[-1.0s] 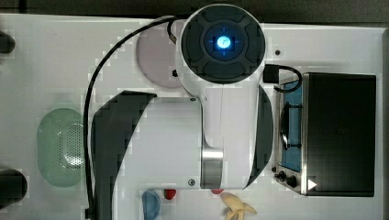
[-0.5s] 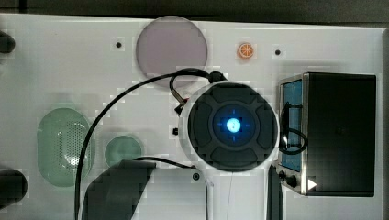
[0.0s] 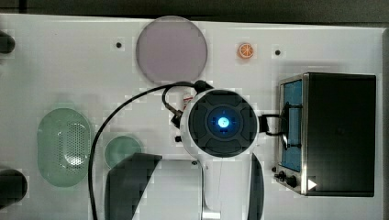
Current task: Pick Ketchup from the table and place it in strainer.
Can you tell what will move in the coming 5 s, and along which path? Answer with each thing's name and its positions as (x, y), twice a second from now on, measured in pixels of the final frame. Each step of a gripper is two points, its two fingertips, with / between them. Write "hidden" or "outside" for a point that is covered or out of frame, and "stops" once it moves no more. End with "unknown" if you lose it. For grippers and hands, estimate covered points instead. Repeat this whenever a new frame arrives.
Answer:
red ketchup bottle: (189, 120) (189, 120) (189, 120) (189, 120) (189, 120) (192, 119) (193, 116) (160, 111) (116, 118) (57, 149) (69, 149)
gripper: (218, 150)/(187, 128) (214, 145)/(182, 140) (211, 131)/(182, 134) (205, 131)/(180, 135) (205, 130)/(181, 134) (202, 126)/(186, 129) (206, 130)/(187, 133) (187, 109)/(162, 115) (123, 126)/(98, 131) (60, 158)/(36, 161) (60, 162)/(35, 164)

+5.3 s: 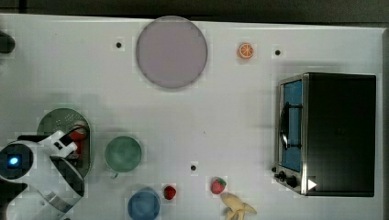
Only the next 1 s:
gripper: (74, 163)/(45, 164) (75, 141)/(42, 139) (122, 99)/(86, 83)

